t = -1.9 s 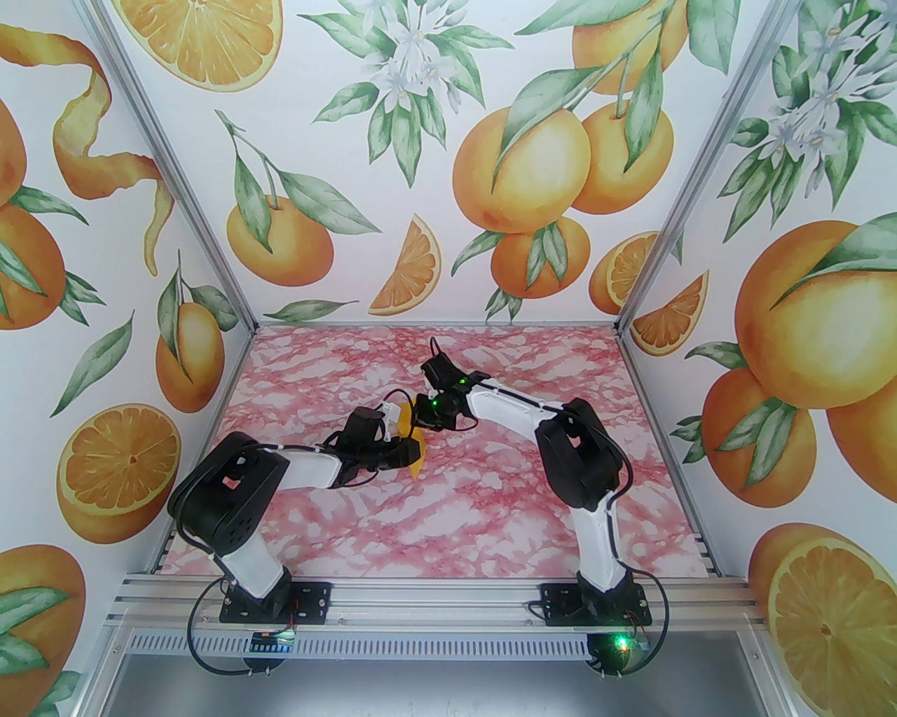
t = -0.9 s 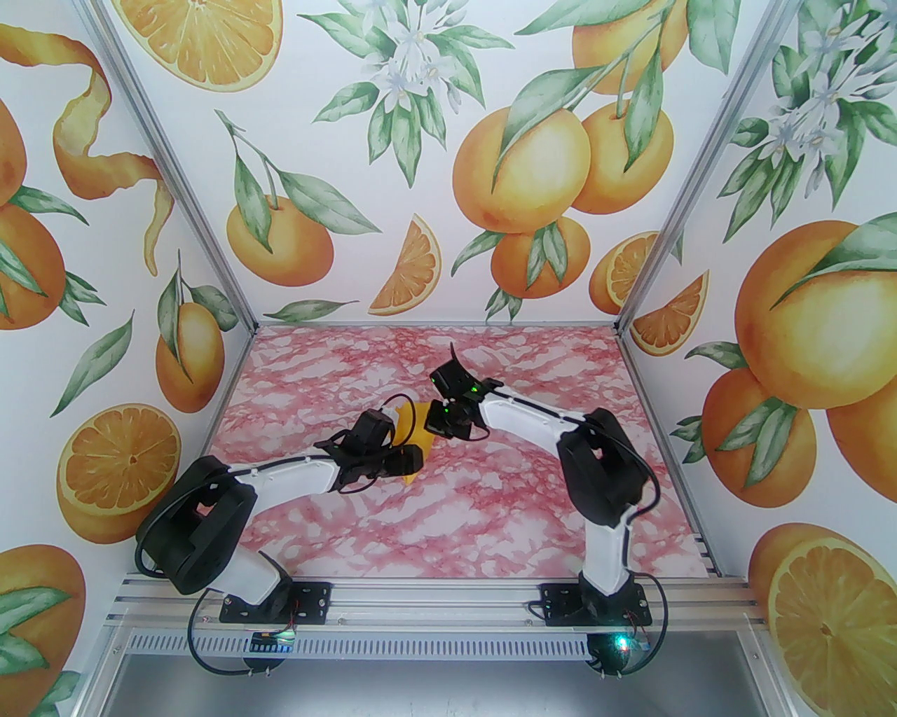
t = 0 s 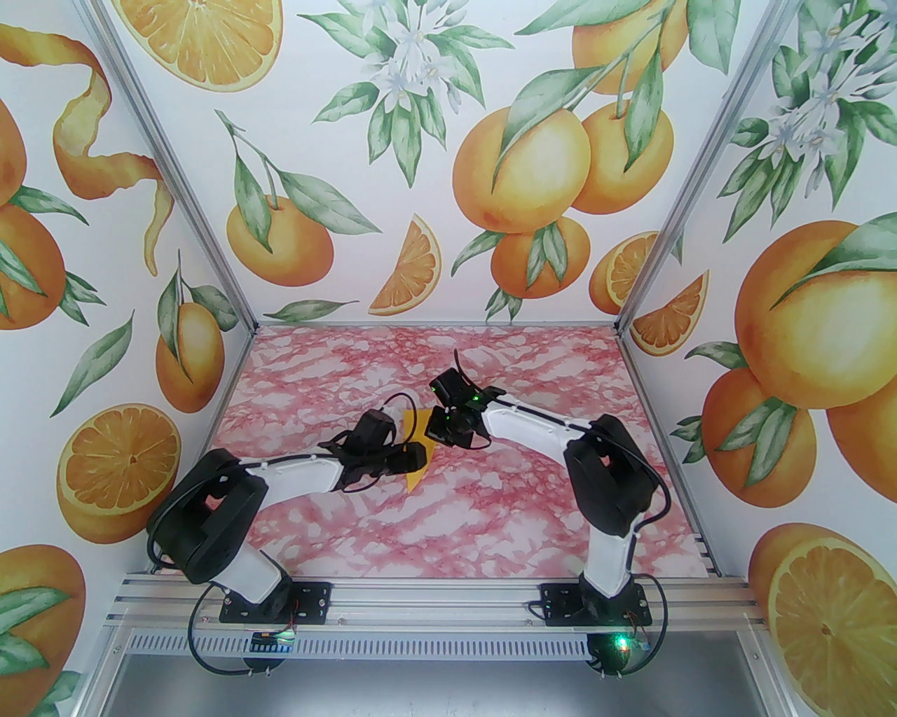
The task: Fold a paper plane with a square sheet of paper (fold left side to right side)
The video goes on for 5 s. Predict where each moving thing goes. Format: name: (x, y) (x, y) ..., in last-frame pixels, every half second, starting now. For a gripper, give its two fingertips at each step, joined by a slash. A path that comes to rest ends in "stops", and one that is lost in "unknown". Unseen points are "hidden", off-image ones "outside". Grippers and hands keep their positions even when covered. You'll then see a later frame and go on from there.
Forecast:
left gripper: (423, 455)/(423, 462) (419, 457)/(419, 464) (423, 461)/(423, 468) (425, 459)/(425, 466) (423, 457)/(423, 464) (418, 456)/(418, 463) (411, 456)/(411, 462) (405, 455)/(405, 461) (402, 453)/(402, 459) stops

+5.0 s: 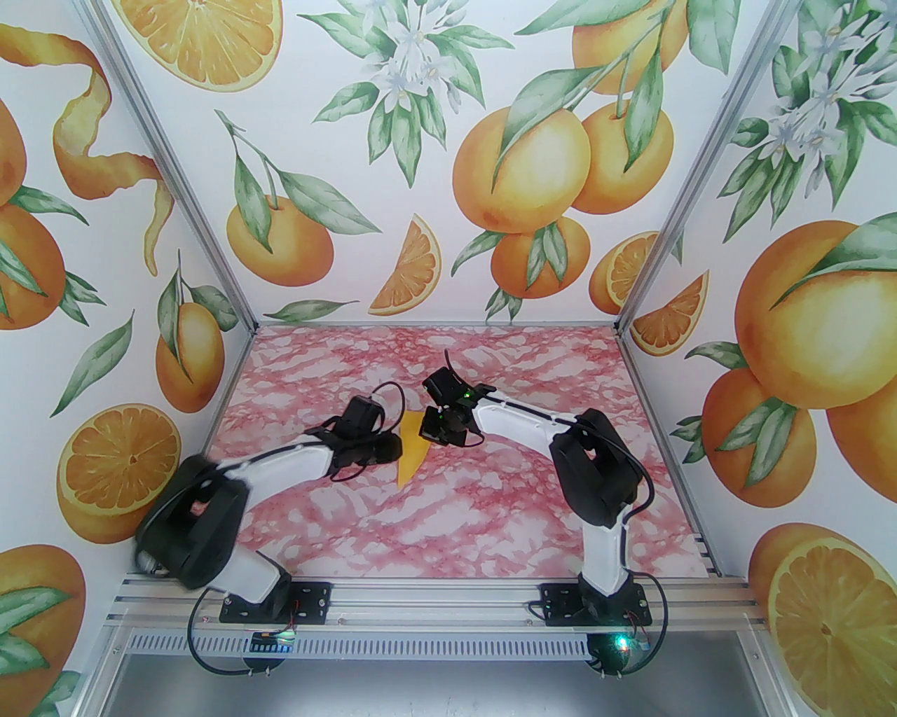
right gripper: (421, 431)/(423, 436) (421, 431)/(423, 436) (409, 430)/(422, 440) (410, 435)/(426, 446) (404, 432)/(421, 446) (405, 431)/(419, 445) (404, 429)/(419, 443) (404, 429)/(419, 443) (406, 429)/(420, 443) (415, 440)/(424, 450) (420, 455)/(426, 461)

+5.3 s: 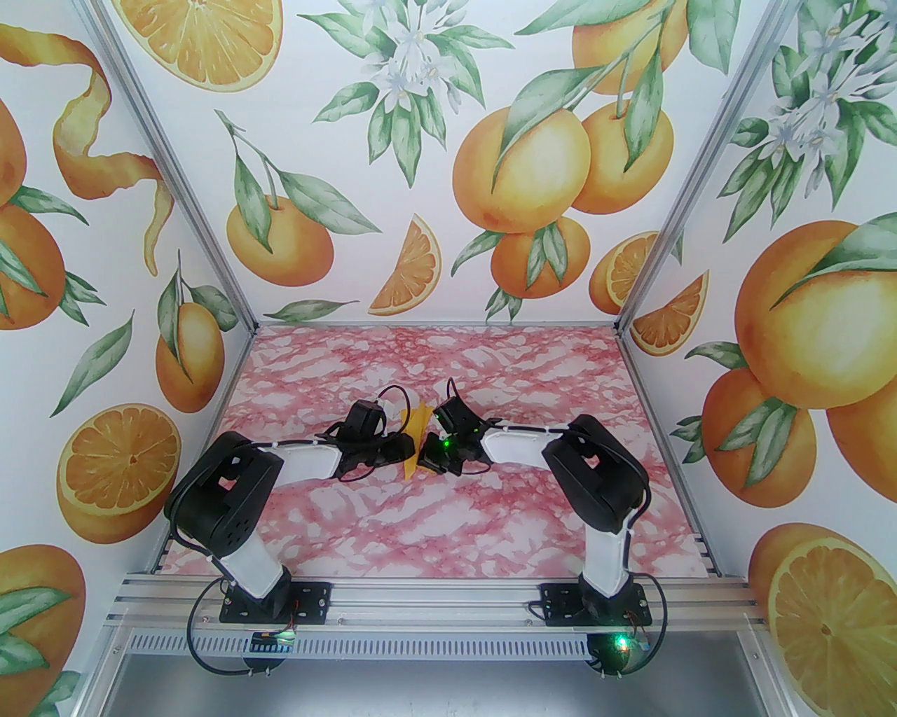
right gripper: (418, 461)/(425, 466) (413, 459)/(422, 465) (412, 458)/(421, 464) (412, 455)/(421, 461) (412, 452)/(421, 459) (415, 452)/(422, 458) (428, 429)/(434, 436) (428, 432)/(433, 437) stops

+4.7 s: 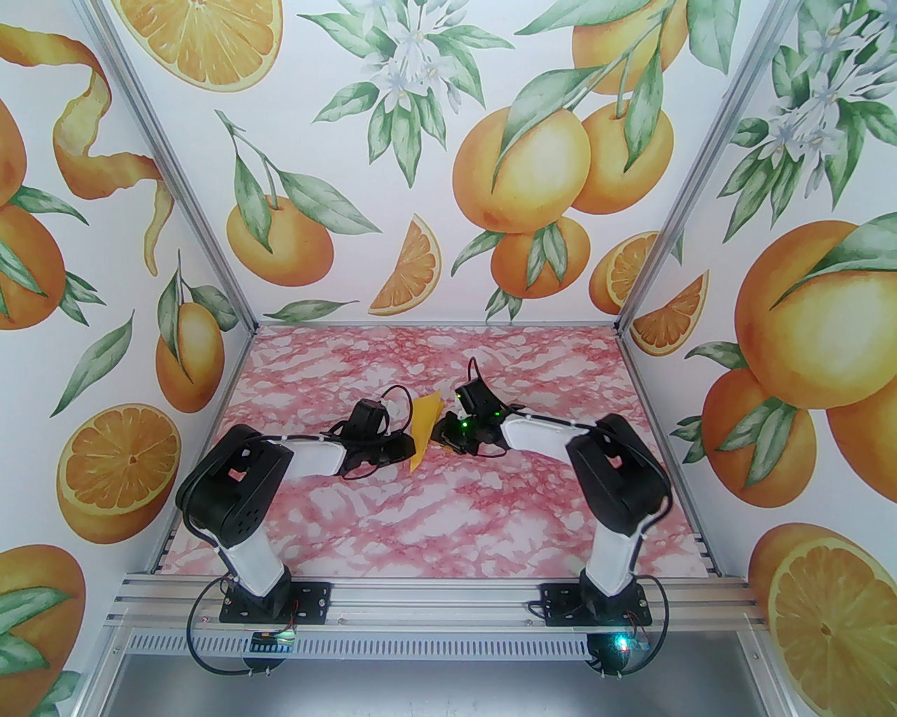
right gripper: (432, 436)/(437, 441) (433, 434)/(437, 440) (433, 436)/(437, 441) (436, 433)/(440, 437) (434, 428)/(438, 432) (431, 422)/(435, 427) (429, 417)/(433, 422) (428, 421)/(432, 425) stops

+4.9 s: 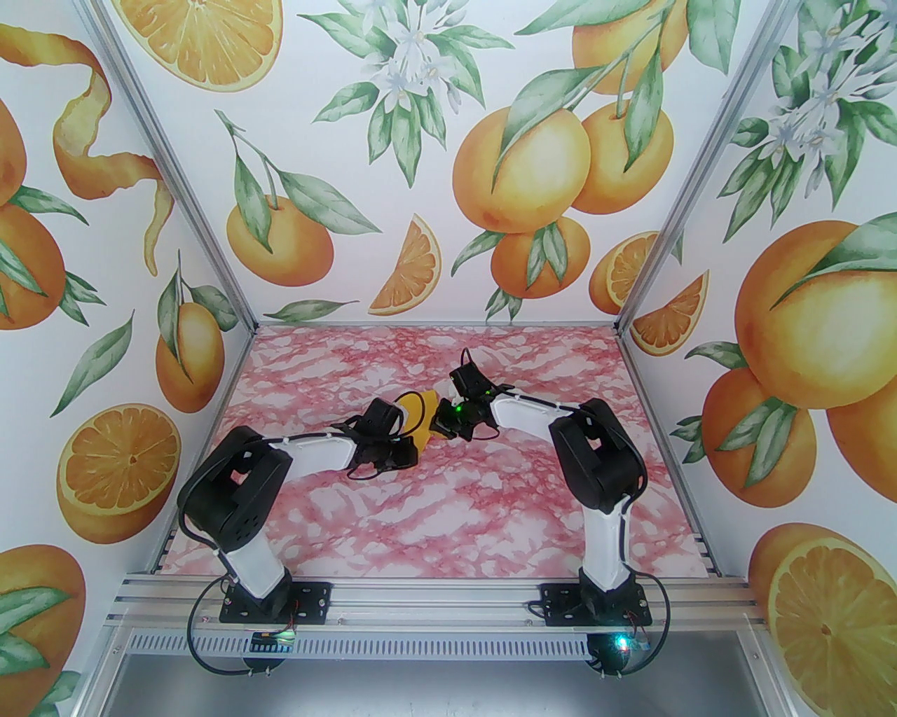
left gripper: (415, 454)/(415, 459) (413, 437)/(413, 442) stops
right gripper: (430, 426)/(433, 430) (430, 426)/(433, 430) (430, 426)/(433, 430) (430, 426)/(433, 430) (430, 425)/(432, 429) (429, 423)/(431, 427) (428, 422)/(430, 426) (423, 418)/(428, 424) (418, 415)/(426, 423) stops

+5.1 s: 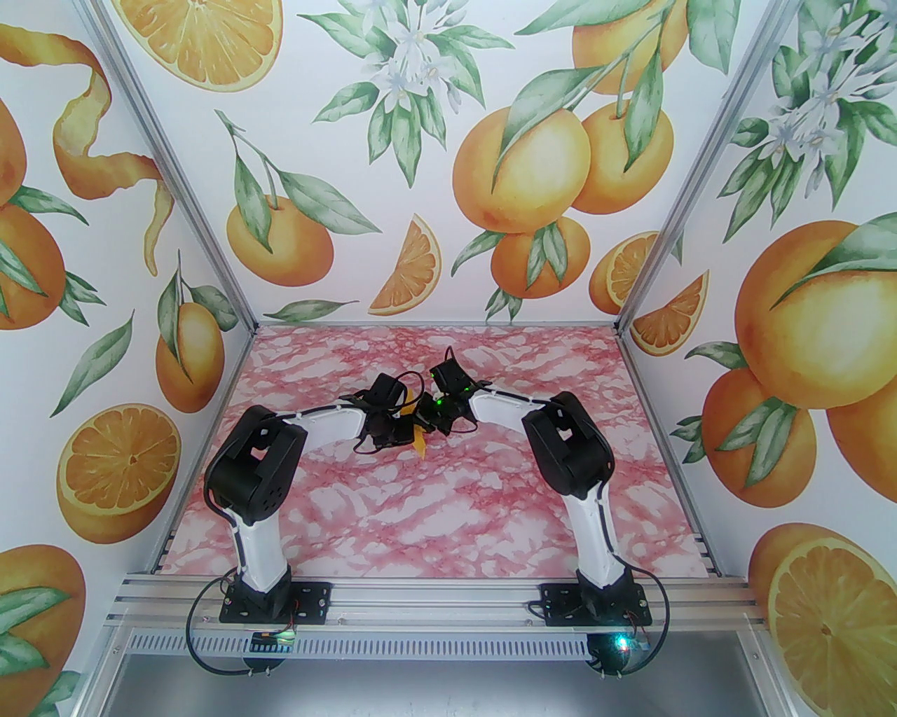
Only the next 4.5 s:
left gripper: (411, 433)/(411, 438) (410, 435)/(410, 441) (398, 427)/(398, 433) (396, 417)/(396, 423) (397, 416)/(397, 422) (397, 416)/(397, 422) (397, 416)/(397, 422) (398, 416)/(398, 422) (400, 411)/(400, 417) (402, 408)/(402, 414)

